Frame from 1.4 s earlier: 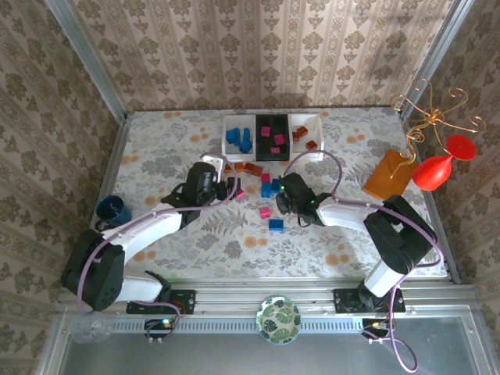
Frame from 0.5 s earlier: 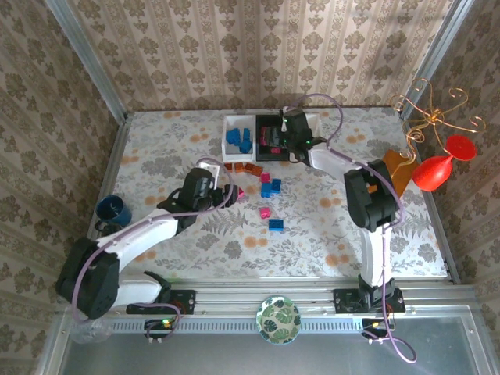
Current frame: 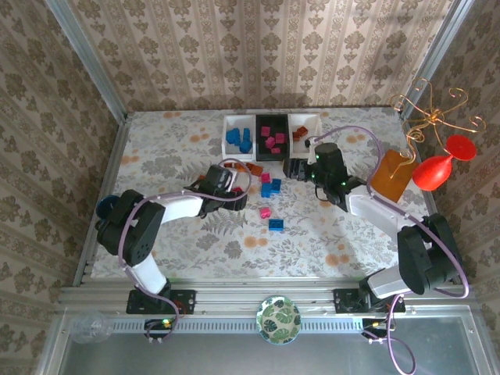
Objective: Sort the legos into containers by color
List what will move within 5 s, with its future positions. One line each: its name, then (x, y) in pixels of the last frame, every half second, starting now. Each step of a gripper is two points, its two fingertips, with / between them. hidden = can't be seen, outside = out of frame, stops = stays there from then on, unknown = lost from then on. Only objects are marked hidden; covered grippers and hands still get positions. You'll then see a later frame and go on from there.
pink lego brick: (238, 193) hidden hidden hidden hidden hidden hidden hidden (279, 133) (279, 133) hidden
robot's left gripper: (223, 193)/(242, 198) (227, 188)/(239, 191) (235, 181)/(242, 183) (251, 151)/(258, 153) (263, 133)/(271, 134) (266, 126)/(277, 129) (253, 134)/(269, 138) (216, 180)/(235, 183) (204, 188)/(224, 190) stops
robot's right gripper: (287, 162)/(305, 162) (288, 164)/(305, 164) (276, 178)/(292, 175) (282, 186)/(306, 179) (298, 182)/(325, 179) (303, 182)/(330, 179) (299, 183)/(326, 180) (273, 198)/(296, 188) (258, 212)/(275, 201) (258, 214)/(270, 208) (257, 198)/(265, 195)

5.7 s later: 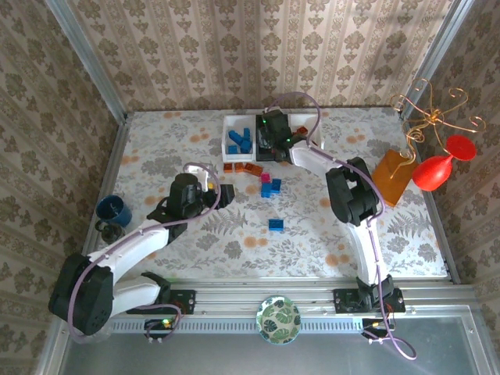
pink lego brick: (266, 177) (266, 177) (266, 177) hidden hidden hidden hidden hidden hidden hidden (279, 129)
robot's left gripper: (213, 185)/(231, 186) (209, 186)/(229, 187) (202, 184)/(222, 183) (204, 181)/(224, 182) (201, 183)/(221, 184) (200, 184)/(221, 184) (200, 184)/(221, 185) (202, 186)/(222, 186) (201, 186)/(221, 187) (193, 187)/(213, 185) (196, 176)/(213, 175)
robot's right gripper: (263, 133)/(272, 132) (271, 145)/(293, 141) (273, 186)/(294, 178) (257, 177)/(274, 172) (257, 179)/(270, 174) (257, 184)/(265, 180) (252, 175)/(260, 172) (266, 132)/(275, 131) (266, 132)/(282, 131) (265, 185)/(284, 178) (268, 190)/(288, 182)

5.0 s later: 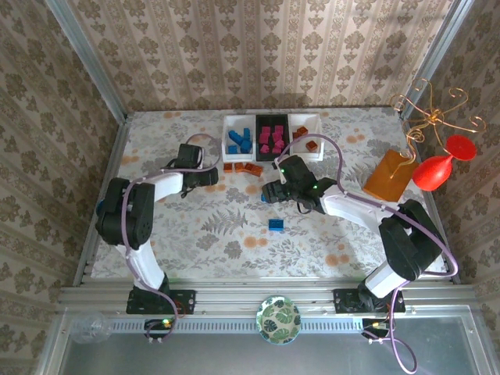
robot's left gripper: (196, 176)/(213, 175) (206, 178)/(212, 178) (261, 157)/(267, 158) (300, 129)/(306, 131) (292, 132)/(305, 137) (229, 150)/(246, 154) (215, 169)/(233, 172) (207, 173)/(225, 175) (196, 179)/(214, 178) (195, 181)/(213, 180) (197, 184)/(216, 183)
robot's right gripper: (268, 190)/(288, 182) (270, 189)/(290, 182) (311, 178)/(337, 176) (321, 177)/(348, 178) (317, 179)/(343, 180) (284, 196)/(302, 193) (275, 193)/(287, 190) (271, 183)/(279, 180) (239, 139)/(246, 137) (238, 134)/(253, 131) (259, 204)/(284, 194)

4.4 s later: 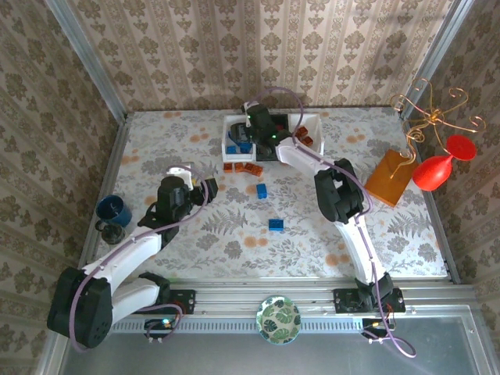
blue lego brick: (276, 225) hidden hidden hidden hidden hidden (244, 149) (245, 149) (245, 149) hidden hidden
robot's left gripper: (195, 180)/(213, 179) (196, 184)/(214, 182) (200, 184)/(218, 183) (201, 184)/(219, 183) (202, 185)/(220, 184) (197, 186)/(216, 185) (195, 188)/(214, 187) (211, 191)/(230, 193) (211, 191)/(230, 193) (205, 192)/(225, 193) (202, 191)/(222, 192)
robot's right gripper: (235, 129)/(249, 127) (258, 185)/(279, 177) (265, 223)/(290, 212) (273, 224)/(290, 219) (265, 211)/(277, 207) (237, 143)/(249, 142) (240, 140)/(260, 137) (255, 189)/(275, 183) (256, 189)/(267, 186) (244, 160)/(252, 159) (237, 131)/(250, 130)

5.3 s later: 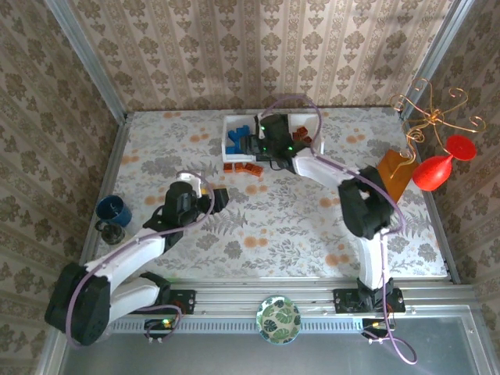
orange lego brick: (257, 170) (257, 170) (257, 170) (257, 170) (257, 170) (257, 170) hidden hidden hidden hidden (302, 136)
robot's left gripper: (205, 190)/(225, 190) (211, 167)/(223, 165) (211, 158)/(221, 156) (213, 151)/(223, 149) (212, 155)/(225, 151) (208, 165)/(222, 161) (206, 169)/(221, 165) (205, 170)/(220, 166) (205, 171)/(220, 167) (210, 171)/(226, 168) (213, 174)/(229, 171)
robot's right gripper: (244, 141)/(262, 139) (282, 166)/(297, 166) (278, 153)/(289, 154) (278, 157)/(291, 158) (278, 157)/(291, 157) (256, 182)/(272, 175) (251, 177)/(266, 170) (252, 174)/(263, 169) (257, 188)/(264, 184) (294, 140)/(303, 140) (294, 125)/(312, 127)

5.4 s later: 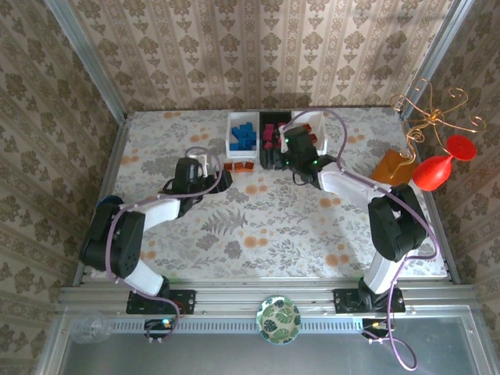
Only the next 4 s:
orange lego brick: (228, 167) (228, 167) hidden hidden hidden hidden hidden hidden (307, 127)
robot's left gripper: (213, 178)/(229, 175) (216, 174)/(231, 173) (221, 172)/(234, 172) (225, 168)/(234, 169) (252, 154)/(260, 155) (293, 138)/(300, 141) (301, 125)/(314, 131) (272, 129)/(289, 137) (221, 169)/(236, 171)
robot's right gripper: (266, 155)/(286, 152) (270, 172)/(291, 168) (271, 174)/(291, 170) (273, 177)/(294, 174) (293, 178)/(316, 177) (321, 179)/(347, 183) (327, 181)/(352, 187) (302, 187)/(327, 187) (287, 184)/(311, 182)

